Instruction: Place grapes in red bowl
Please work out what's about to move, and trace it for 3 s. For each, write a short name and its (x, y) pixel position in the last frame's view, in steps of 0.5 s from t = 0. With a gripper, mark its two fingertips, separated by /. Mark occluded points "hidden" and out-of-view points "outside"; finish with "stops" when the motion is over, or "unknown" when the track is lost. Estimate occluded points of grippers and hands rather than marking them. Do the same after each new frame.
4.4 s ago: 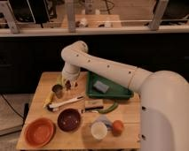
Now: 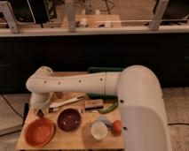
dark purple grapes: (40, 113) (38, 116) (33, 120) (31, 123) (32, 124) (32, 126) (33, 127)
robot's right gripper: (41, 118)/(38, 118) (39, 120)/(36, 120) (34, 124)/(31, 124) (31, 128)/(28, 128) (31, 131)/(28, 132) (33, 133)/(28, 134) (42, 132)/(20, 135)

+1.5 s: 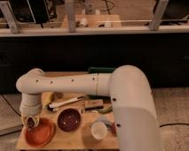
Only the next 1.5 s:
dark purple grapes: (31, 123) (32, 124) (32, 126) (33, 127)
robot's right gripper: (31, 128)/(28, 128) (31, 131)/(28, 132) (33, 133)/(28, 134) (42, 132)/(20, 135)

